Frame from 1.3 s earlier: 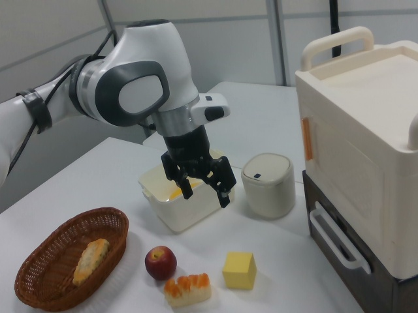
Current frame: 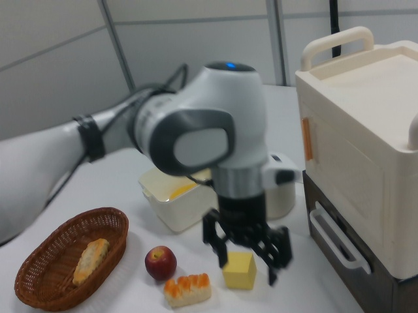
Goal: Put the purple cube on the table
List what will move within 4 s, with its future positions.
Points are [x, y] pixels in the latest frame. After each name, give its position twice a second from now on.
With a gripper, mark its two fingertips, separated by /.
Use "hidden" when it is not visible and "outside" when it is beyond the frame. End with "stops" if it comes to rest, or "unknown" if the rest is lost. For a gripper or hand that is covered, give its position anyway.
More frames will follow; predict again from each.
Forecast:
purple cube: hidden hidden hidden hidden hidden hidden [263, 304] [277, 306] [290, 308]
gripper: [271, 281]/[226, 266] outside outside outside outside outside [278, 311]/[251, 305] [265, 275]/[225, 269] [231, 218]/[196, 215]

